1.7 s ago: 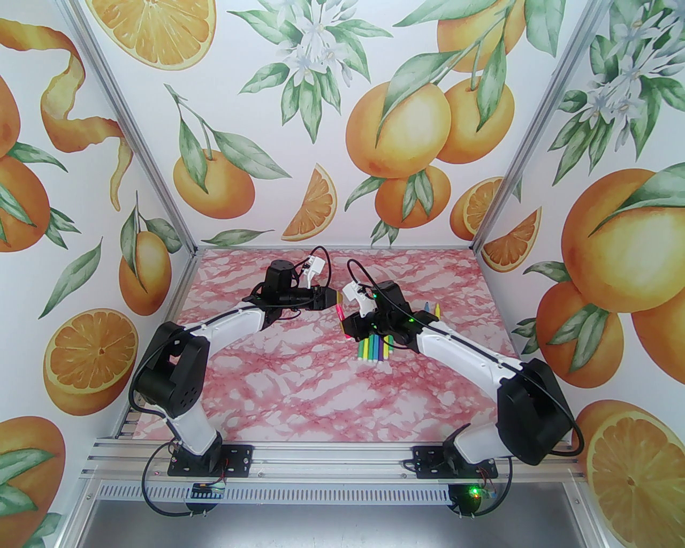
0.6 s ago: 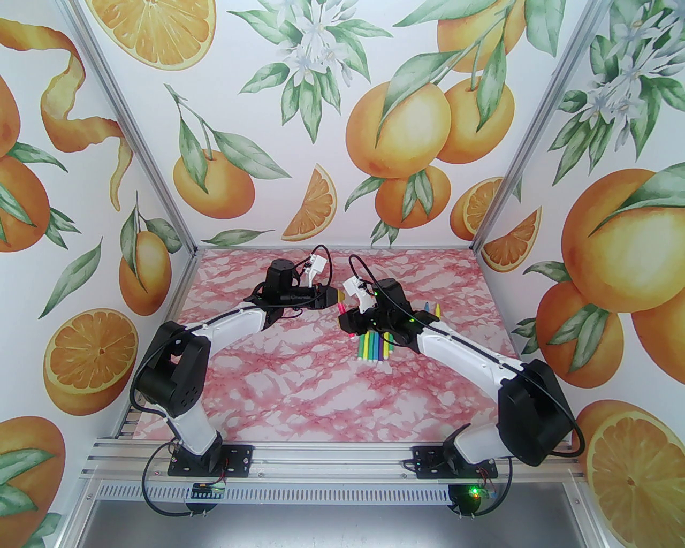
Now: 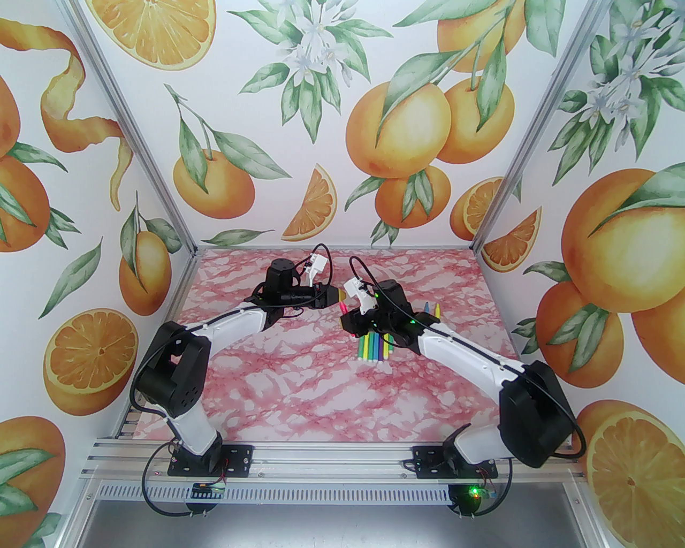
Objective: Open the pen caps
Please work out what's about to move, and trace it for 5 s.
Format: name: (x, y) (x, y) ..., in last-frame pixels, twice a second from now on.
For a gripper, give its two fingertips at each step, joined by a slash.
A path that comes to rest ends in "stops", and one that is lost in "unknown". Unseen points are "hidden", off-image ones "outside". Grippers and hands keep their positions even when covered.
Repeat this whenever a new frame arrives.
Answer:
pink highlighter pen: (347, 318) (355, 331) (385, 318) hidden hidden (416, 317) (416, 317) (416, 317) (416, 317) (416, 317) hidden
clear cap of pink pen: (341, 296) (333, 286) hidden hidden hidden hidden hidden hidden hidden hidden hidden
left gripper: (345, 294)/(345, 296) (335, 284)/(335, 286) (312, 295)/(312, 297) (291, 305)/(291, 307) (280, 308)/(280, 310) (272, 311)/(272, 313) (271, 311)/(271, 314) (270, 312)/(270, 314) (268, 312)/(271, 315) (276, 299)/(279, 304) (289, 298)/(291, 304)
right gripper: (347, 323)/(349, 324) (355, 337)/(357, 339) (384, 324)/(387, 324) (400, 316)/(403, 316) (407, 315)/(410, 315) (413, 316)/(416, 316) (414, 315)/(418, 315) (413, 315)/(420, 315) (412, 315)/(421, 315) (402, 316)/(410, 316) (391, 332)/(399, 332)

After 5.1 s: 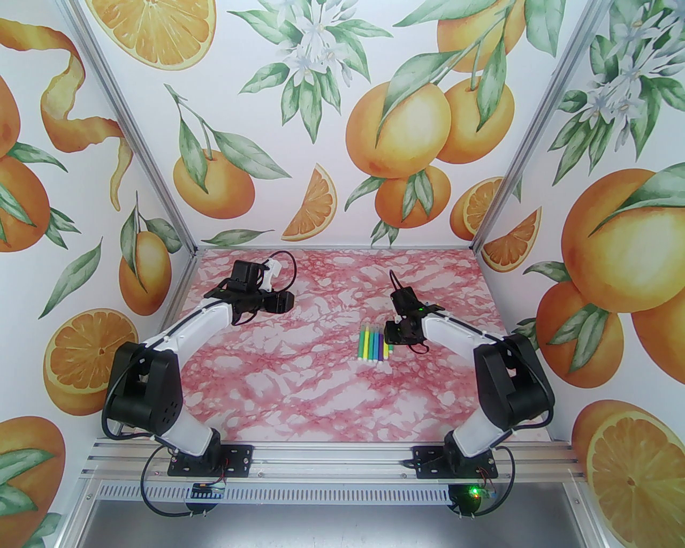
green highlighter pen: (391, 338) (391, 338) (392, 338) (394, 338) (393, 336) (380, 329) (365, 322) (351, 320) (345, 320) stops
clear cap of green pen: hidden hidden hidden hidden hidden hidden (356, 304) (345, 304) (339, 303) stops
left gripper: (292, 299)/(293, 305) (294, 299)/(295, 305) (294, 299)/(295, 305) (294, 299)/(295, 305) (298, 300)/(299, 307) (309, 298)/(309, 305) (323, 295)/(322, 301) (333, 294)/(332, 301) (340, 296)/(339, 302) stops
right gripper: (389, 336)/(397, 336) (388, 338)/(396, 338) (388, 340)/(396, 340) (391, 339)/(396, 339) (391, 337)/(395, 337) (379, 333)/(383, 333) (365, 329)/(368, 329) (353, 329)/(355, 330) (347, 328)/(349, 329) stops

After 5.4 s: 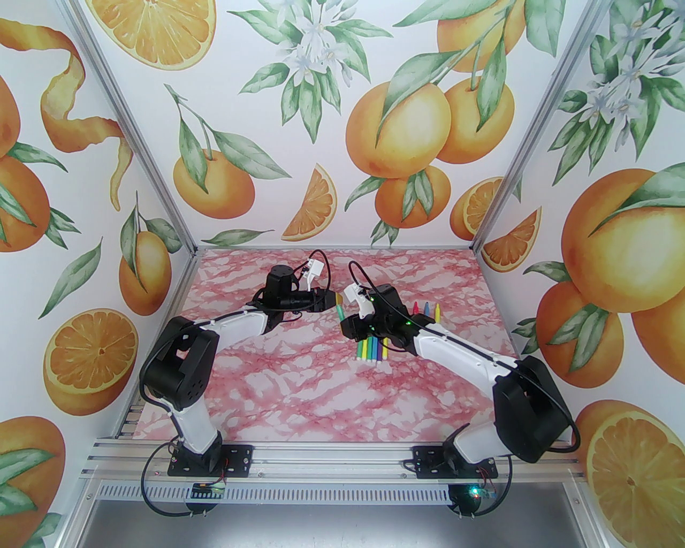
green highlighter pen: (344, 319) (344, 319) (344, 318) (346, 319) (349, 322) (347, 320) (353, 328) (371, 327) (387, 314) hidden hidden
clear cap of green pen: (338, 302) (339, 301) (339, 300) (340, 300) (340, 301) (337, 300) (323, 284) (310, 269) hidden hidden hidden
left gripper: (341, 299)/(341, 301) (342, 298)/(342, 300) (342, 297)/(342, 299) (344, 297)/(344, 299) (343, 298)/(343, 300) (340, 296)/(340, 298) (326, 281)/(326, 283) (305, 276)/(305, 278) (291, 291)/(291, 293) (284, 300)/(284, 302) (278, 308)/(278, 310)
right gripper: (345, 326)/(347, 328) (345, 326)/(347, 327) (346, 326)/(348, 327) (348, 327)/(350, 328) (351, 329)/(353, 330) (350, 327)/(352, 328) (356, 335)/(358, 336) (373, 335)/(375, 336) (391, 322)/(394, 322) (399, 321)/(402, 321) (407, 319)/(410, 319)

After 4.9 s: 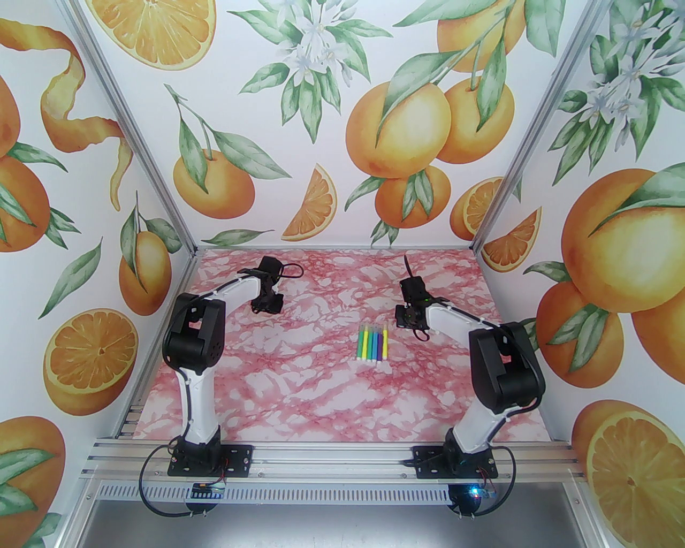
left gripper: (278, 307)/(278, 309) (277, 309)/(277, 311) (276, 309)/(276, 311) (274, 310)/(276, 313) (277, 310)/(281, 313) (291, 308)/(293, 313) (304, 307)/(305, 313) (312, 306)/(312, 313) (311, 306)/(311, 313) (310, 306)/(310, 313) (317, 305)/(317, 311)
right gripper: (406, 319)/(409, 319) (408, 318)/(412, 318) (409, 318)/(413, 318) (408, 318)/(414, 318) (403, 321)/(411, 321) (395, 326)/(403, 326) (387, 331)/(395, 331) (382, 336)/(390, 336) (382, 340)/(390, 340) (385, 340)/(390, 340) (379, 330)/(383, 330)

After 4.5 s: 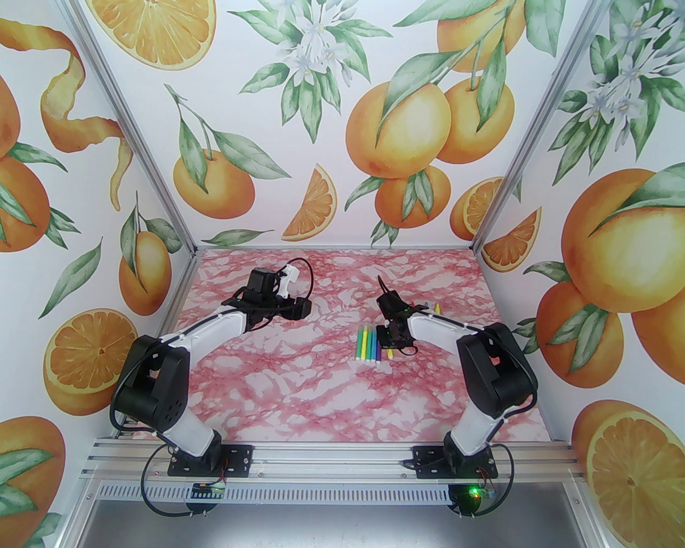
yellow highlighter pen: (387, 342) (381, 332) (371, 323) (351, 322) (341, 321) (338, 318) (337, 316) (338, 316) (338, 317) (341, 321) (345, 325)
clear cap of yellow pen: hidden hidden (368, 307) (345, 305) (335, 303) (333, 300) (333, 298) (333, 298) (333, 298) (333, 301) (333, 304)
left gripper: (310, 306)/(310, 313) (318, 305)/(317, 311) (325, 303)/(324, 310) (335, 300)/(333, 306) (337, 296)/(336, 302) (337, 296)/(337, 299) (336, 295)/(336, 297) (336, 294)/(336, 296) (336, 294)/(336, 296) (336, 297)/(336, 299) (336, 301)/(336, 303)
right gripper: (385, 340)/(390, 340) (379, 330)/(383, 330) (370, 323)/(374, 323) (351, 327)/(354, 327) (342, 327)/(344, 328) (339, 323)/(342, 325) (337, 322)/(340, 324) (337, 321)/(340, 324) (339, 322)/(341, 323) (342, 325)/(344, 326) (346, 329)/(348, 330)

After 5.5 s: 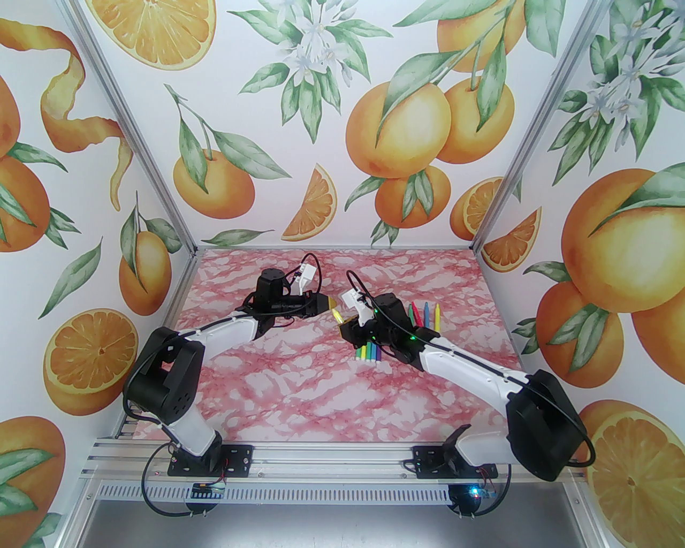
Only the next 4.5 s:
yellow highlighter pen: (345, 326) (354, 350) (378, 327) (390, 322) (399, 321) (400, 323) (402, 324) (404, 325) (405, 325) hidden
clear cap of yellow pen: (332, 305) (304, 269) hidden hidden hidden hidden hidden hidden hidden hidden
left gripper: (335, 302)/(335, 304) (307, 267)/(307, 269) (299, 284)/(299, 286) (288, 298)/(288, 300) (281, 307)/(281, 310) (280, 309)/(280, 311) (279, 309)/(280, 312) (277, 309)/(282, 312) (280, 303)/(284, 307) (293, 295)/(294, 301)
right gripper: (347, 330)/(349, 331) (356, 353)/(359, 354) (378, 333)/(381, 333) (390, 326)/(393, 326) (398, 322)/(401, 322) (399, 323)/(402, 323) (399, 323)/(405, 323) (399, 322)/(407, 322) (394, 319)/(402, 319) (381, 329)/(390, 329)

